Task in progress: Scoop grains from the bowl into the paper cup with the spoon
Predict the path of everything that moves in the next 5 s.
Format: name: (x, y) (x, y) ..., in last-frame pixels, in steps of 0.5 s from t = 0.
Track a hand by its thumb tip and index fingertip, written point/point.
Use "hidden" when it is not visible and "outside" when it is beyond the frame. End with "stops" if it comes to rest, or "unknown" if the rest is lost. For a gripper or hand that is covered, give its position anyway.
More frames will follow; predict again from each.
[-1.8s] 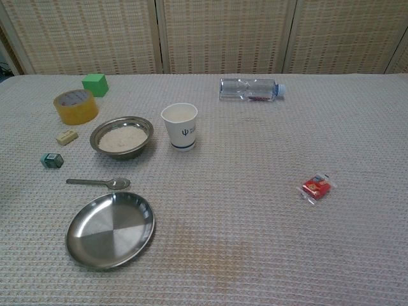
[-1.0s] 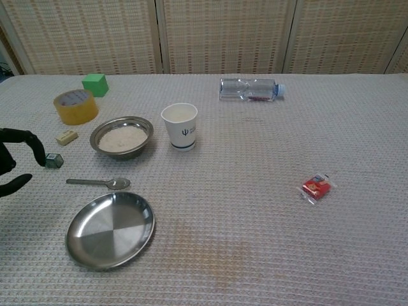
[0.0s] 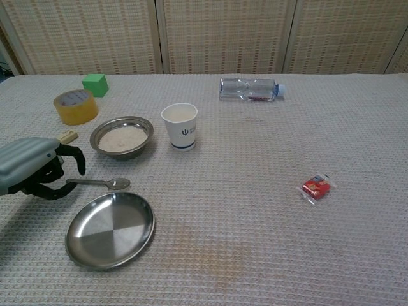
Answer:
metal spoon: (101, 184) (101, 184) (100, 184) (99, 184) (97, 184) (91, 177) (82, 151) (82, 118) (86, 115) (93, 122) (102, 128)
five-fingered robot hand: (76, 183)/(82, 174) (85, 186)/(92, 175) (85, 185)/(89, 178) (85, 185)/(87, 180) (83, 185)/(85, 181) (77, 179)/(79, 173) (67, 151)/(69, 145) (68, 116)/(69, 110) (72, 112)/(76, 105) (81, 118)/(85, 112) (88, 124)/(93, 118)

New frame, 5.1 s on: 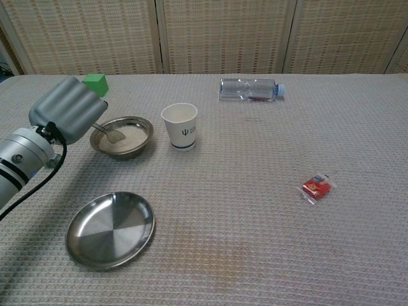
metal spoon: (103, 129) (99, 129) (91, 122) (94, 121) (113, 106) (138, 99) (156, 98) (162, 99) (169, 98) (166, 94) (166, 90)
five-fingered robot hand: (90, 126)/(95, 119) (84, 124)/(89, 118) (74, 117)/(75, 112) (77, 119)/(78, 114) (96, 105)/(96, 100) (121, 97)/(121, 92) (139, 94)/(140, 89) (147, 91)/(150, 84) (153, 90)/(157, 83) (151, 85)/(155, 78) (149, 84)/(152, 77)

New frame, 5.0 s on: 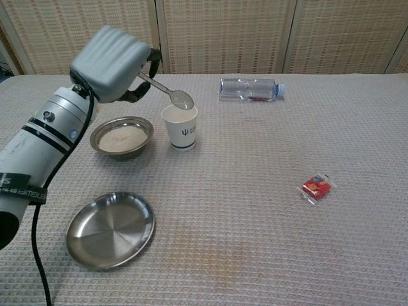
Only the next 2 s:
metal spoon: (166, 90) (138, 182) (138, 220) (130, 223) (124, 223)
five-fingered robot hand: (149, 84)/(152, 77) (119, 177)/(123, 171) (119, 214)/(122, 208) (112, 217)/(115, 211) (104, 208)/(129, 179)

